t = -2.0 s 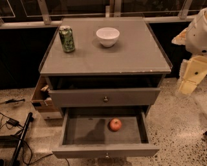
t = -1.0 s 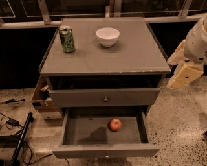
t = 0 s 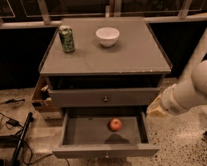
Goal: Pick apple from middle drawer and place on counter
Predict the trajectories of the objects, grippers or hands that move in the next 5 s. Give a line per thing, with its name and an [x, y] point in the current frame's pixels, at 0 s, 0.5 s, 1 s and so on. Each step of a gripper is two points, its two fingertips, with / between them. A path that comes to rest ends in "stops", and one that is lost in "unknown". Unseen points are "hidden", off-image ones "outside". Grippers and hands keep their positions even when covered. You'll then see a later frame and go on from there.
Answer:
robot gripper with yellow fingers: [148, 109]/[147, 112] [147, 111]/[146, 115] [145, 121]/[144, 124] [138, 125]/[138, 128] [132, 129]/[132, 131] [132, 129]/[131, 131] [131, 129]/[130, 131] [128, 126]/[126, 131] [127, 121]/[122, 133] [127, 118]/[119, 136] [125, 117]/[117, 137]

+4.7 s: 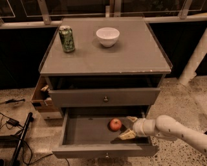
red apple: [115, 125] [115, 125] [115, 125] [115, 125] [115, 125] [115, 125] [115, 125] [114, 125] [114, 125] [116, 125] [119, 122]
robot gripper with yellow fingers: [127, 117]/[119, 137] [125, 117]/[116, 136] [122, 117]/[114, 136] [120, 117]/[112, 136] [118, 116]/[110, 135] [115, 116]/[109, 132] [113, 117]/[109, 130] [113, 118]/[109, 130] [112, 118]/[108, 130] [113, 117]/[111, 131] [114, 115]/[115, 130]

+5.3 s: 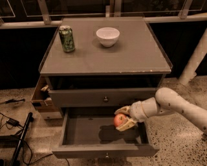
red apple: [121, 120] [121, 118] [124, 110] [130, 86] [132, 76] [131, 70] [129, 61] [123, 53] [120, 51] [118, 51] [116, 53]
robot gripper with yellow fingers: [115, 113]/[117, 129] [115, 111]/[117, 127] [118, 103]/[119, 119] [124, 78]/[124, 95] [126, 67]/[126, 85] [126, 61]/[125, 79] [124, 52]/[122, 70] [119, 44]/[116, 61] [116, 42]/[113, 57] [114, 42]/[110, 56] [113, 43]/[109, 56]

